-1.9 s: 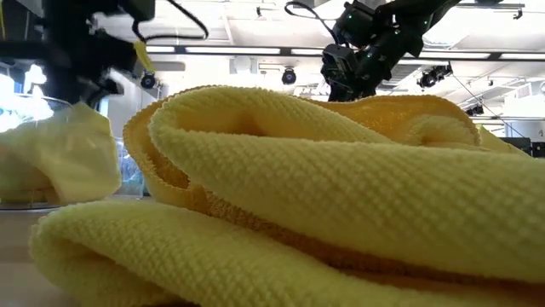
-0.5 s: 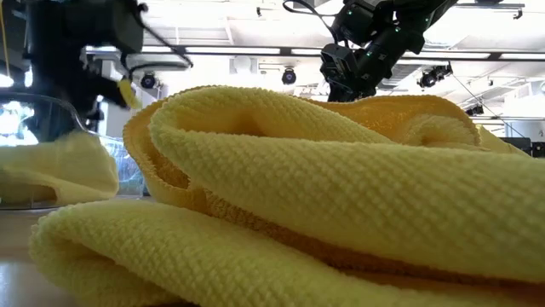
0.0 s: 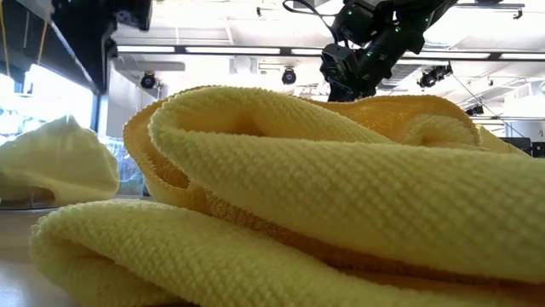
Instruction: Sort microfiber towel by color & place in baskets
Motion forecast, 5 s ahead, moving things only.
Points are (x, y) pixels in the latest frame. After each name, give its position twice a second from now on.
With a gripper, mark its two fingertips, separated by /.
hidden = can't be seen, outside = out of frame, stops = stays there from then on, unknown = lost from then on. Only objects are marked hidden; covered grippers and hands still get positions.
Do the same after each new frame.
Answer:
teal towel: hidden hidden hidden hidden hidden hidden hidden hidden (282, 64) (269, 61) (255, 59)
robot's left gripper: (103, 88)/(101, 84) (150, 48)/(153, 42) (191, 68)/(194, 64) (220, 81)/(222, 78) (222, 81)/(225, 77) (236, 70)/(239, 66) (263, 36)/(267, 31) outside (284, 2)/outside (283, 31)/(289, 16) (270, 34)/(271, 34)
robot's right gripper: (320, 124)/(322, 126) (320, 128)/(326, 132) (362, 151)/(377, 153) (398, 173)/(414, 171) (411, 192)/(421, 190) (397, 157)/(398, 157) (362, 59)/(362, 59) (327, 21)/(327, 21) outside outside (292, 1)/(293, 4)

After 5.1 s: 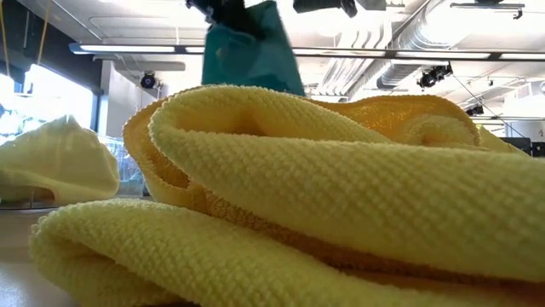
teal towel: (252, 58) (168, 65) (157, 110) (145, 155) (140, 165) (137, 168) (138, 173) (139, 175) stops
robot's left gripper: (259, 39)/(259, 39) (186, 49)/(186, 49) (163, 84)/(163, 84) (173, 140)/(173, 140) (150, 160)/(152, 160) (151, 142)/(163, 140) (150, 129)/(162, 127) (146, 175)/(154, 175) (149, 171)/(157, 170) (154, 123)/(161, 121) (191, 75)/(197, 68)
robot's right gripper: (295, 7)/(297, 11) (304, 37)/(311, 43) (294, 70)/(302, 74) (296, 70)/(304, 75) (300, 70)/(308, 75) (300, 70)/(308, 75) (300, 70)/(308, 75) (299, 68)/(308, 73) (334, 86)/(345, 88) (371, 132)/(374, 133) (382, 104)/(382, 104)

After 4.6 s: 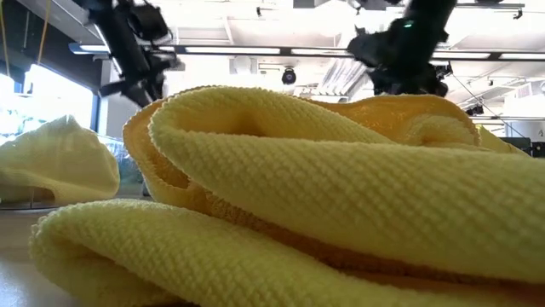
orange-yellow towel: (307, 162) (307, 162) (307, 162) (307, 162) (301, 171) (291, 119) (279, 53) (258, 11) (203, 24) (118, 62) (60, 80)
robot's left gripper: (157, 112)/(164, 110) (202, 66)/(208, 58) (253, 12)/outside (264, 66)/(265, 52) (262, 150)/(256, 143) (234, 171)/(234, 171) outside outside outside (94, 7)/(94, 7) (60, 28)/(60, 28)
robot's right gripper: (374, 128)/(375, 129) (385, 103)/(385, 103) (390, 99)/(390, 99) (404, 110)/(404, 110) (405, 111)/(405, 111) (406, 112)/(406, 112) (411, 117)/(411, 117) (414, 119)/(414, 119) (413, 119)/(413, 119) (405, 122)/(405, 122) (393, 112)/(393, 112)

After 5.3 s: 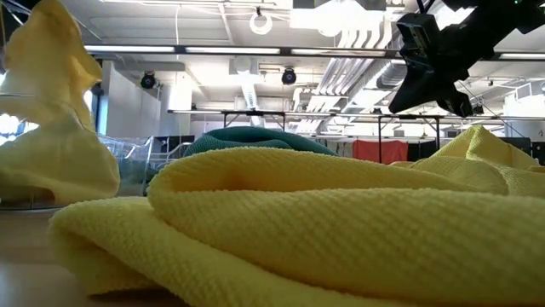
pale yellow towel: (53, 165) (53, 168) (52, 173) (51, 177) stops
orange-yellow towel: (49, 72) (75, 87) (66, 116) (57, 146) (53, 156) (53, 152) stops
teal towel: (257, 157) (257, 157) (257, 157) (257, 157) (257, 157) (257, 157) (257, 157) (257, 157) (257, 157) (261, 153) (315, 101)
robot's left gripper: (50, 17)/(50, 17) (70, 46)/(70, 46) (71, 89)/(71, 89) (41, 173)/(41, 173) (45, 176)/(43, 176) (54, 129)/(48, 126) (97, 72)/(95, 65) (133, 56)/(132, 47) (134, 56)/(135, 47) (165, 33)/(167, 21) outside
robot's right gripper: (390, 111)/(390, 111) (388, 111)/(388, 111) (388, 111)/(388, 111) (389, 111)/(389, 111) (389, 111)/(389, 111) (389, 111)/(389, 111) (356, 82)/(356, 82) (313, 81)/(314, 81) (297, 133)/(296, 137) (308, 138)/(308, 138) (339, 24)/(339, 24)

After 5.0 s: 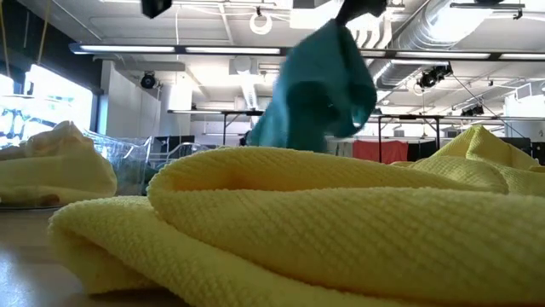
teal towel: (315, 101) (368, 101) (353, 89) (340, 63) (278, 57) (187, 68) (166, 138) (158, 158) (152, 162) (152, 162) (150, 167)
robot's left gripper: outside outside outside (349, 28)/(364, 5) (300, 43)/(301, 42) (201, 57)/(201, 57) (175, 121)/(175, 121) (153, 163)/(154, 163) (147, 168)/(157, 166) (144, 131)/(156, 129) (123, 173)/(135, 174)
robot's right gripper: (339, 24)/(339, 24) (357, 17)/(357, 17) (347, 5)/(347, 5) outside (364, 1)/(364, 1) (360, 45)/(360, 45) (349, 68)/(350, 68) (348, 76)/(348, 76) stops

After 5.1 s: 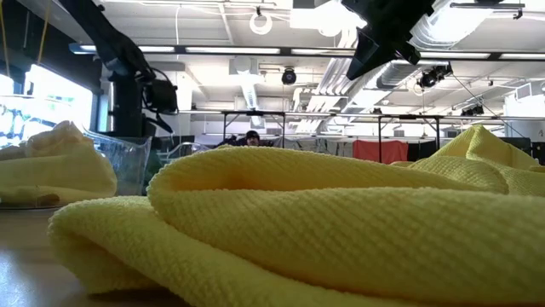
yellow towel: (481, 166) (481, 166) (481, 166) (481, 166) (490, 168) (492, 165) (430, 136) (368, 107) (341, 68) (330, 57) (319, 60)
robot's left gripper: (120, 177)/(132, 179) (135, 139)/(147, 138) (159, 111)/(169, 106) (208, 84)/(218, 74) (252, 66)/(263, 54) (263, 53)/(274, 39) (272, 52)/(280, 42) (320, 15)/(325, 2) (322, 12)/(327, 1) (319, 22)/(324, 11) (299, 33)/(299, 33)
robot's right gripper: (349, 78)/(349, 78) (358, 85)/(358, 85) (404, 133)/(405, 134) (441, 147)/(452, 148) (468, 157)/(473, 157) (477, 153)/(477, 153) (413, 57)/(413, 57) (363, 36)/(363, 36) outside outside (337, 9)/(338, 18)

